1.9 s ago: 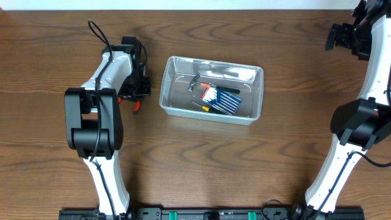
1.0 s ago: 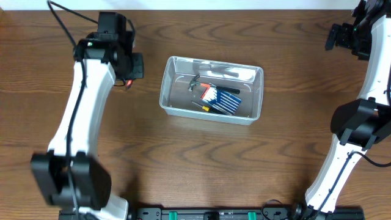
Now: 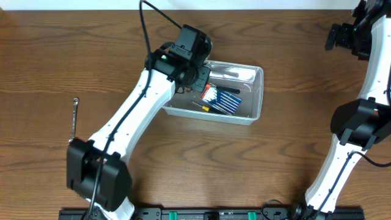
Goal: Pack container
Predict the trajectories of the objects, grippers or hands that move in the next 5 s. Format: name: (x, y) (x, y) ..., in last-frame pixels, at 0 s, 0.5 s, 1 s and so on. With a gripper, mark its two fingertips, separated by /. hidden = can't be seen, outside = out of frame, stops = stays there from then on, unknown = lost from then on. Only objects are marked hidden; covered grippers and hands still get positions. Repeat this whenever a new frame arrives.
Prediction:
red-handled pliers: (191, 79) (193, 94) (193, 97) stops
robot's left gripper: (201, 76)/(202, 76) (201, 93)/(202, 93) (200, 96)/(201, 97) (200, 100)/(201, 100) (197, 97)/(205, 100) (195, 86)/(210, 92) (115, 51)/(149, 53) (55, 98)/(88, 87) (54, 116)/(83, 105) (57, 111)/(85, 105) (56, 108)/(84, 103)

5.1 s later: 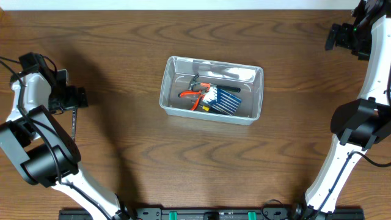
small silver wrench: (74, 121) (74, 121) (74, 121) (74, 121) (74, 121) (74, 121) (74, 121) (75, 120) (75, 118) (84, 92) (138, 61)
robot's left gripper: (58, 109)/(86, 104) (63, 114)/(90, 109) (60, 116)/(84, 111) (66, 115)/(79, 112) (69, 113)/(79, 111) (71, 113)/(78, 111) (73, 112)/(77, 111) (74, 112)/(76, 111) (73, 109)/(74, 109) (78, 77)/(78, 77) (148, 42)/(149, 42)

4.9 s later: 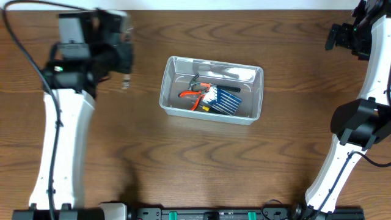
small silver wrench: (128, 59) (179, 69) (200, 83) (201, 91) stops
robot's left gripper: (131, 43)/(132, 44) (195, 52)/(195, 52) (211, 73)/(211, 73) (211, 83)/(212, 83) (211, 84)/(212, 84) (210, 83)/(214, 85) (185, 55)/(206, 65) (140, 80)/(176, 94) (129, 112)/(165, 125) (115, 96)/(153, 115) (94, 123)/(132, 129)

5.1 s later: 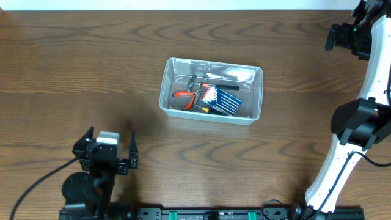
robot's left gripper: (96, 125)/(133, 130) (104, 121)/(138, 126) stops
robot's right gripper: (328, 48)/(359, 57) (328, 48)/(359, 57) (328, 48)/(359, 57) (328, 48)/(359, 57) (329, 48)/(361, 57) outside (337, 50)/(384, 53) (297, 108)/(334, 104) (289, 115)/(323, 111) (290, 119)/(324, 118) (289, 122)/(322, 122)

